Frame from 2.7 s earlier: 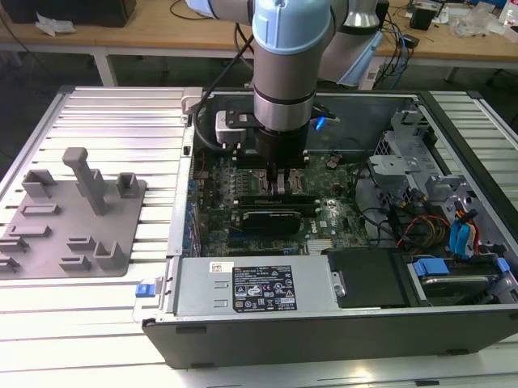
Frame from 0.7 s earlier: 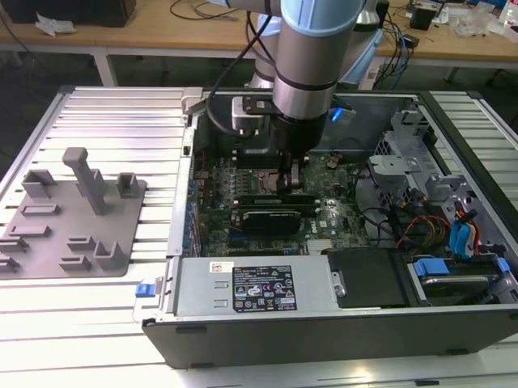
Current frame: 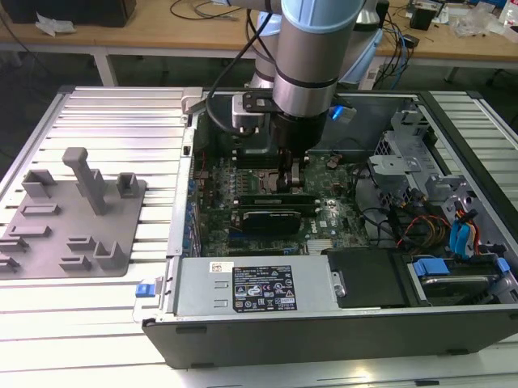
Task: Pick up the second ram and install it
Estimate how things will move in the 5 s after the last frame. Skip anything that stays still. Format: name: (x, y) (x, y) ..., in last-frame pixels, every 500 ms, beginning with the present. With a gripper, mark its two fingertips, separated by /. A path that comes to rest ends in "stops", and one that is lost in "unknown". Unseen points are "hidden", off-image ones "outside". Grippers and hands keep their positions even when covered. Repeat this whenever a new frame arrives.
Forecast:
gripper: (279, 202)/(279, 202) (279, 202)/(279, 202) (279, 201)/(279, 201) (279, 201)/(279, 201) (284, 201)/(284, 201) (297, 200)/(297, 200) (306, 200)/(306, 200) (311, 202)/(311, 202) (311, 203)/(311, 203) stops

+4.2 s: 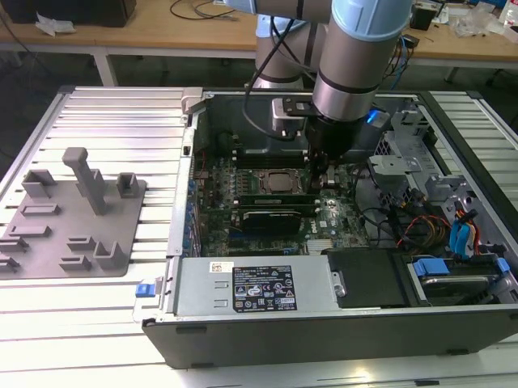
gripper: (309, 203)/(309, 203) (308, 205)/(308, 205) (308, 207)/(308, 207) (307, 208)/(307, 208) (308, 207)/(308, 207) (308, 204)/(308, 204) (297, 204)/(297, 204) (269, 205)/(269, 205) (262, 205)/(262, 205) stops

